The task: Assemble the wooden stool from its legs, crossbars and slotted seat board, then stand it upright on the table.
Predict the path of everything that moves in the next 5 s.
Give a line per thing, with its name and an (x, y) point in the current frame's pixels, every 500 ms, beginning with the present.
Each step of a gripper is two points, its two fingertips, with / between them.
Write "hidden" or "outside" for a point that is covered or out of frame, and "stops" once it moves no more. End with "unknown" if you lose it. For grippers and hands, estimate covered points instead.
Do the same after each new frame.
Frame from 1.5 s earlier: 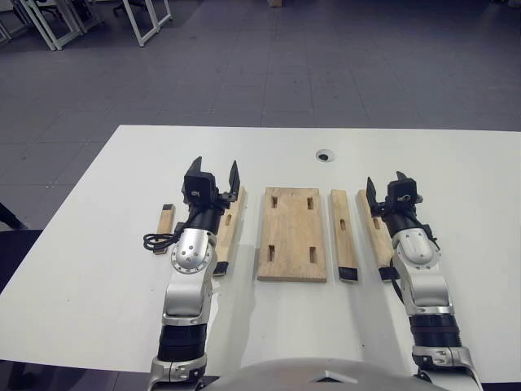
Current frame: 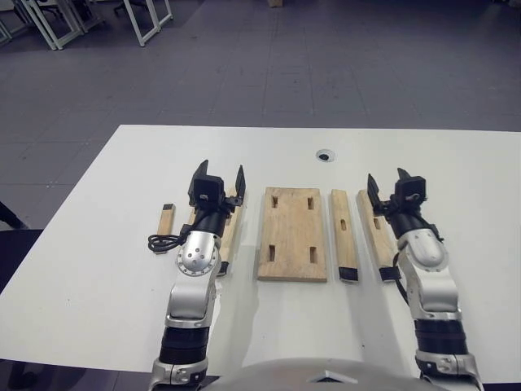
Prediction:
short wooden crossbar with black ends: hidden hidden (408, 229) (357, 203) (306, 176) (297, 172) (295, 173) (254, 179) (202, 185) (172, 191) (173, 198)
left gripper: (207, 160)/(242, 165) (203, 164)/(237, 168) (199, 169)/(233, 172) (238, 161)/(264, 160) (277, 154)/(294, 148) (274, 149)/(287, 144) (269, 150)/(283, 150) (226, 155)/(239, 156) (173, 161)/(186, 162) (143, 167)/(156, 169) (150, 172)/(162, 175)
right gripper: (369, 173)/(398, 168) (385, 204)/(408, 201) (402, 235)/(418, 234) (358, 212)/(370, 205) (313, 190)/(323, 176) (304, 187)/(313, 171) (303, 188)/(311, 173) (311, 197)/(322, 182) (322, 207)/(335, 192) (329, 214)/(344, 198) (330, 215)/(345, 199)

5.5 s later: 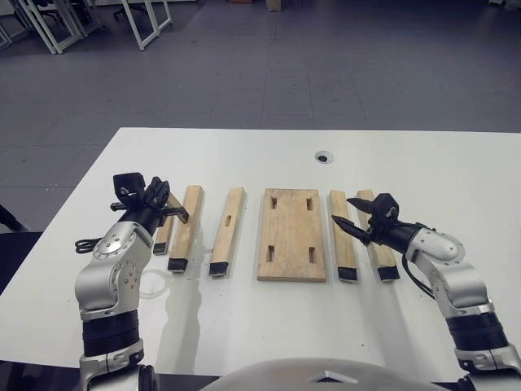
short wooden crossbar with black ends: (173, 204) (190, 202) (194, 199) (191, 198) (190, 198) (190, 199) (191, 200) (192, 200) (207, 132) (233, 70) (291, 99)
slotted wooden leg with black tip: (186, 227) (198, 228) (203, 228) (202, 227) (202, 227) (202, 227) (202, 228) (203, 228) (228, 169) (266, 115) (327, 139)
left gripper: (156, 177)/(168, 182) (178, 176)/(188, 182) (170, 131)/(186, 135) (165, 120)/(182, 120) (147, 57)/(165, 56) (140, 56)/(162, 56) (169, 205)/(196, 209) (184, 246)/(210, 250) (208, 195)/(230, 197) (238, 150)/(256, 149) (281, 176)/(295, 180)
right gripper: (331, 216)/(346, 200) (334, 214)/(349, 198) (335, 215)/(351, 199) (334, 218)/(350, 201) (334, 219)/(349, 202) (334, 220)/(349, 203) (336, 225)/(352, 209) (338, 226)/(353, 210) (333, 203)/(346, 194) (326, 177)/(334, 176) (316, 159)/(310, 162)

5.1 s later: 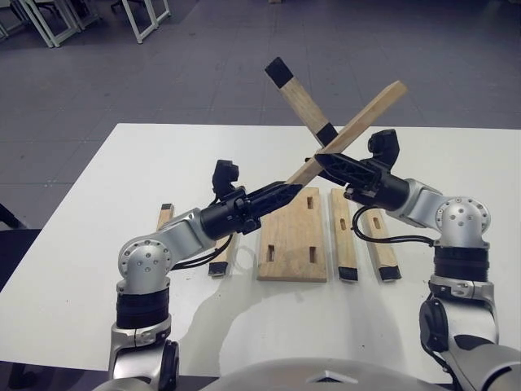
short wooden crossbar with black ends: (303, 104) (297, 103) (304, 106) (299, 103) (303, 107) (318, 133) (311, 137) (306, 150) (297, 161) (291, 165) (289, 161)
slotted wooden leg with black tip: (339, 143) (334, 141) (342, 145) (335, 141) (340, 144) (352, 159) (348, 153) (342, 163) (333, 171) (327, 172) (325, 167)
slotted wooden seat board: (292, 234) (292, 234) (292, 234) (292, 234) (292, 234) (292, 234) (290, 236) (280, 242) (275, 241) (275, 238) (276, 230)
left gripper: (289, 182)/(303, 186) (282, 180)/(297, 184) (289, 184)/(303, 188) (286, 182)/(300, 185) (274, 178)/(289, 185) (243, 181)/(258, 196) (259, 232)/(267, 259) (244, 232)/(253, 257) (239, 229)/(247, 253) (243, 230)/(250, 251) (249, 230)/(254, 249)
right gripper: (314, 156)/(305, 160) (315, 158)/(317, 167) (310, 153)/(301, 157) (311, 149)/(305, 152) (316, 153)/(313, 155) (326, 170)/(338, 167) (321, 172)/(334, 163) (317, 183)/(331, 169) (311, 190)/(325, 176) (306, 192)/(321, 177) (305, 188)/(318, 173)

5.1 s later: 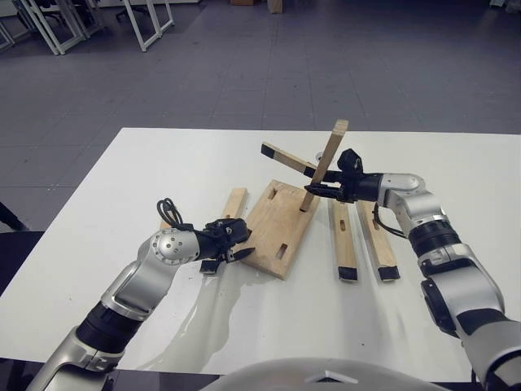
slotted wooden leg with black tip: (324, 166) (325, 165) (324, 165) (326, 163) (325, 163) (324, 164) (325, 163) (325, 163) (326, 162) (328, 158) (330, 154)
slotted wooden leg with black tip: (224, 231) (224, 231) (223, 230) (222, 230) (222, 230) (222, 230) (222, 230) (222, 230) (229, 230) (240, 231) (247, 231)
slotted wooden seat board: (276, 229) (276, 229) (275, 229) (275, 227) (275, 227) (275, 228) (274, 228) (274, 228) (279, 228) (287, 229) (295, 229)
slotted wooden leg with black tip: (378, 235) (378, 235) (378, 235) (378, 235) (378, 235) (378, 235) (378, 235) (378, 235) (379, 231) (381, 226) (382, 224)
left gripper: (250, 231)/(255, 248) (251, 230)/(258, 249) (254, 228)/(263, 249) (256, 222)/(265, 248) (255, 223)/(265, 248) (256, 224)/(265, 250) (253, 226)/(267, 250) (211, 217)/(236, 231) (199, 218)/(227, 228) (221, 228)/(247, 241) (237, 234)/(262, 248)
right gripper: (304, 187)/(317, 173) (305, 186)/(319, 171) (309, 189)/(322, 174) (325, 199)/(338, 182) outside outside (369, 50)/(388, 45) (392, 150)/(414, 145) (374, 237)/(400, 228) (378, 238)/(404, 228) (379, 241)/(405, 230)

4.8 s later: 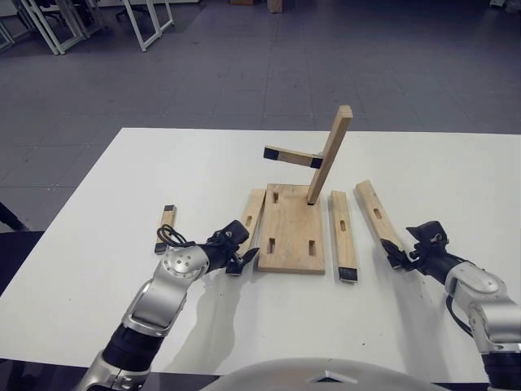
short wooden crossbar with black ends: (294, 157) (296, 156) (295, 156) (295, 155) (296, 155) (296, 155) (296, 155) (296, 155) (296, 155) (297, 157) (302, 166)
slotted wooden leg with black tip: (247, 231) (248, 231) (215, 218) (212, 215) hidden hidden hidden (211, 214) stops
slotted wooden seat board: (292, 229) (300, 228) (300, 228) (300, 227) (300, 227) (300, 227) (300, 227) (300, 227) (300, 227) (303, 229) (315, 239)
slotted wooden leg with black tip: (344, 235) (344, 235) (344, 235) (344, 235) (344, 235) (344, 235) (344, 235) (344, 235) (344, 235) (346, 235) (357, 235)
slotted wooden leg with black tip: (382, 223) (382, 226) (386, 200) (363, 85) (291, 89) (256, 134) (260, 138) (260, 140) (202, 130) (221, 147) (230, 154)
left gripper: (234, 235)/(260, 248) (241, 234)/(265, 247) (208, 219)/(232, 231) (258, 162)/(272, 164) (288, 145)/(301, 145) (295, 145)/(308, 144) (289, 155)/(306, 156) (279, 152)/(293, 152) (223, 145)/(238, 145) (234, 160)/(254, 166) (246, 164)/(262, 173)
right gripper: (380, 239)/(406, 228) (377, 244)/(404, 233) (383, 219)/(404, 215) (369, 125)/(390, 120) (331, 149)/(344, 134) (307, 187)/(315, 166) (305, 186)/(314, 167) (306, 200)/(313, 179) (328, 236)/(325, 213) (329, 252)/(315, 228) (343, 257)/(322, 241)

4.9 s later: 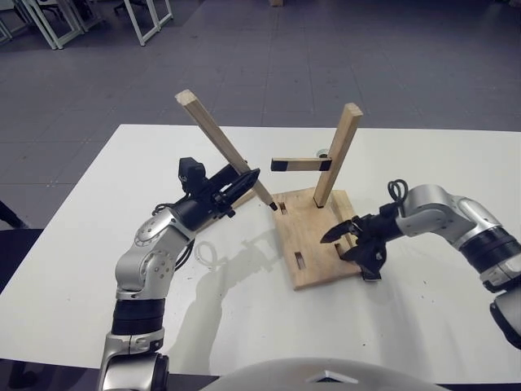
short wooden crossbar with black ends: (302, 165) (302, 172) (298, 175) (293, 173) (288, 172) (286, 173) (286, 173) (287, 171) (291, 169) (293, 169) (298, 170)
slotted wooden leg with black tip: (338, 156) (333, 157) (327, 157) (323, 156) (317, 154) (314, 152) (316, 149) (316, 147) (320, 146) (322, 146) (326, 147)
slotted wooden seat board: (313, 238) (321, 241) (323, 243) (320, 242) (316, 239) (315, 236) (315, 233) (316, 231) (318, 230) stops
slotted wooden leg with black tip: (355, 235) (364, 231) (368, 229) (367, 230) (366, 229) (366, 229) (369, 228) (371, 227) stops
slotted wooden leg with black tip: (226, 150) (245, 170) (255, 183) (257, 185) (255, 184) (254, 184) (258, 181) (259, 180) (263, 178) (264, 178) (268, 178)
left gripper: (243, 160)/(260, 169) (255, 179)/(272, 185) (261, 191)/(280, 197) (261, 194)/(281, 201) (259, 193)/(279, 201) (258, 192)/(278, 200) (261, 190)/(281, 197) (262, 188)/(282, 195) (265, 187)/(286, 193) (267, 187)/(287, 193) (270, 187)/(290, 195)
right gripper: (340, 258)/(320, 242) (352, 251)/(333, 237) (352, 236)/(335, 221) (315, 192)/(310, 161) (273, 124)/(278, 91) (271, 135)/(276, 110) (274, 155)/(281, 139) (267, 129)/(274, 108) (274, 172)/(272, 152) (269, 134)/(269, 109) (285, 104)/(292, 73)

